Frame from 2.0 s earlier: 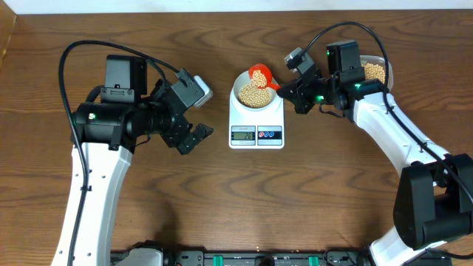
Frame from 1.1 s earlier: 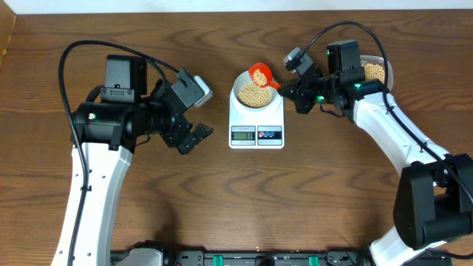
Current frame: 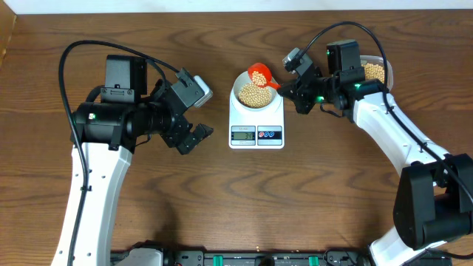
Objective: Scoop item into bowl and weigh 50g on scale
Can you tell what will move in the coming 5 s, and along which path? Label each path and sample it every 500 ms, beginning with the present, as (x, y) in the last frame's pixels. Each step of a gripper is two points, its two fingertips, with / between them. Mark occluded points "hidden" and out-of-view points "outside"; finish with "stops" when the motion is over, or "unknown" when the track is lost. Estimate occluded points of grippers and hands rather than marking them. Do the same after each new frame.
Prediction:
red measuring scoop: (268, 80) (269, 79) (269, 79) (269, 81) (268, 80) (268, 80) (266, 82) (263, 81) (298, 63) (342, 41) (367, 44)
robot's right gripper: (280, 90)/(280, 90) (279, 90)/(279, 90) (279, 90)/(279, 90) (279, 91)/(279, 91) (279, 90)/(279, 90) (280, 89)/(280, 89) (276, 91)/(276, 91) (275, 92)/(275, 92) (278, 87)/(278, 87) (347, 60)/(347, 60) (378, 67)/(378, 67)

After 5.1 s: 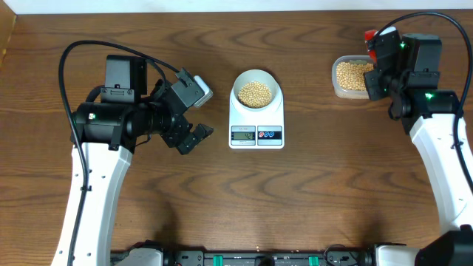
red measuring scoop: (372, 46) (367, 59) (367, 71) (367, 73) (365, 74) (361, 76) (361, 78) (361, 80) (361, 81) (363, 80) (368, 80)
robot's right gripper: (377, 68)/(377, 68) (372, 75)/(372, 75) (374, 87)/(374, 87) (377, 89)/(377, 89) (379, 89)/(379, 89) (363, 94)/(363, 94) (358, 95)/(358, 95) (363, 94)/(363, 94) (360, 95)/(360, 95) (369, 93)/(369, 93) (378, 91)/(378, 91)

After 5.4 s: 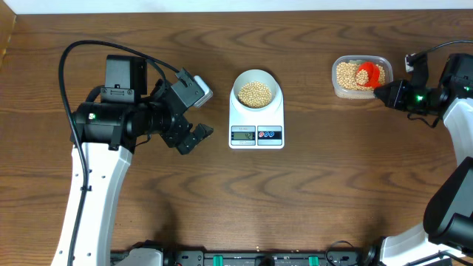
red measuring scoop: (372, 79) (370, 79) (369, 78) (367, 75) (352, 74) (320, 77) (303, 81) (285, 84) (274, 85) stops
robot's right gripper: (376, 91)/(376, 91) (374, 92)/(374, 92) (376, 91)/(376, 91) (380, 88)/(380, 88) (361, 86)/(361, 86) (324, 89)/(324, 89) (297, 94)/(297, 94) (286, 98)/(286, 98) (284, 94)/(284, 94) stops

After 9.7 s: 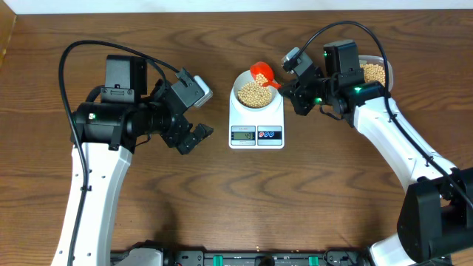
red measuring scoop: (270, 79) (270, 79) (270, 78) (269, 77) (295, 66) (341, 62) (372, 64) (381, 65) (388, 66) (378, 74) (395, 102)
robot's right gripper: (280, 90)/(280, 90) (280, 90)/(280, 90) (280, 90)/(280, 90) (278, 89)/(278, 89) (303, 77)/(303, 77) (347, 74)/(347, 74) (381, 79)/(381, 79) (386, 80)/(386, 80) (399, 76)/(399, 76) (372, 88)/(372, 88) (406, 129)/(406, 129)

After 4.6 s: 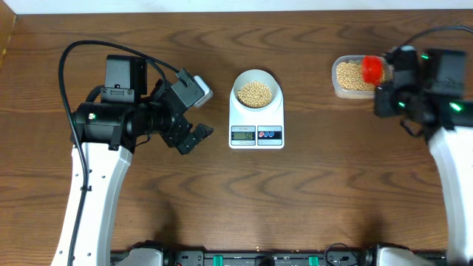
red measuring scoop: (375, 75) (399, 109) (382, 143) (355, 177) (361, 169) (369, 171) (371, 177) stops
robot's right gripper: (380, 92)/(380, 92) (406, 135)/(406, 135) (364, 165)/(364, 165) (354, 189)/(354, 189) (355, 183)/(364, 191) (368, 163)/(397, 183) (367, 156)/(399, 171) (356, 122)/(387, 119) (350, 125)/(376, 123) (349, 128)/(373, 128) (344, 144)/(373, 139)

